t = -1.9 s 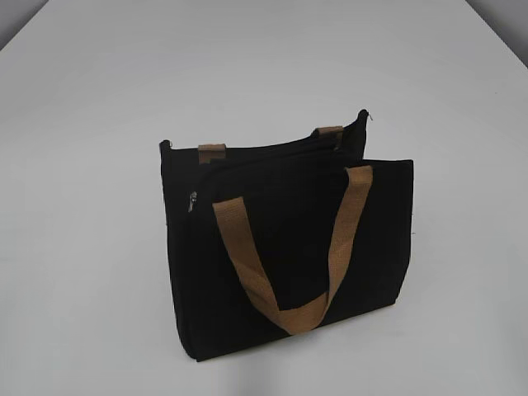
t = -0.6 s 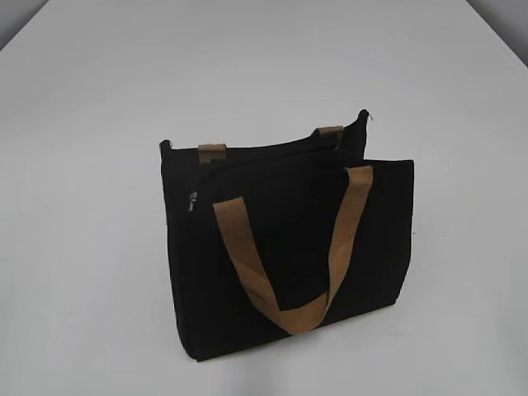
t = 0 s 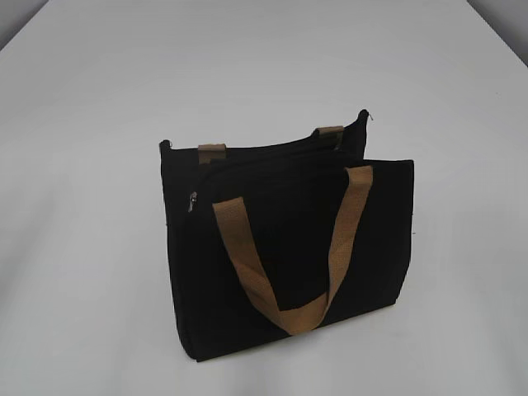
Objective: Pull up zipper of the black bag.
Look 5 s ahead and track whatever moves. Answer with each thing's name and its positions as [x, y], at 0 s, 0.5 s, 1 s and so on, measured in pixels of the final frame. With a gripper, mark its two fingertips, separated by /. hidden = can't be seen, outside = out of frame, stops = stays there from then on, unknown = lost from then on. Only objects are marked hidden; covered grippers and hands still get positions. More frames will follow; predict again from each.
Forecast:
metal zipper pull with ring: [192, 202] [192, 202] [192, 202] [192, 202] [194, 199] [167, 199] [159, 183] [163, 178] [186, 187] [187, 178] [192, 168]
robot's left gripper: outside [8, 93]/[49, 93] [99, 215]/[132, 228] [169, 242]/[196, 264] [190, 239]/[203, 249] [177, 244]/[179, 246] [155, 225]/[156, 226] [143, 207]/[145, 209] [138, 190]/[140, 192] [130, 134]/[131, 135] [125, 115]/[127, 117]
robot's right gripper: outside outside outside outside outside [525, 139]/outside [315, 225]/[341, 166] [211, 174]/[238, 126] [198, 200]/[216, 172] [194, 207]/[212, 181] [190, 196]/[205, 175]

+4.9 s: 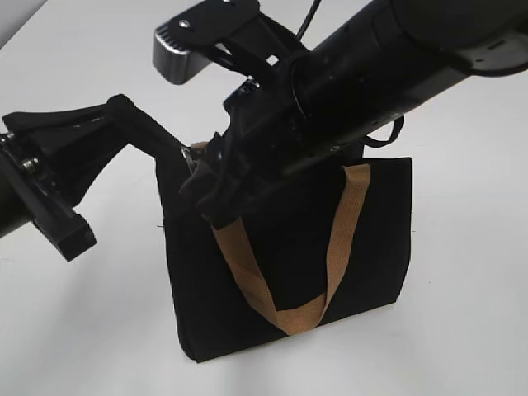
metal zipper pull with ring: [191, 167] [194, 172] [210, 175] [214, 175] [284, 156] [360, 137] [374, 141] [351, 149] stops
robot's left gripper: [125, 116]/[127, 117] [125, 115]/[127, 116] [126, 141]/[128, 142] [124, 212]/[126, 213] [115, 235]/[116, 235] [114, 233]/[116, 234] [114, 236]/[117, 237] [15, 235]/[45, 247] outside stops
robot's right gripper: [190, 195]/[206, 174] [201, 180]/[202, 178] [222, 182]/[222, 182] [226, 181]/[226, 181] [276, 145]/[276, 145] [375, 136]/[375, 136] [400, 126]/[415, 120] [508, 241]/outside outside outside outside

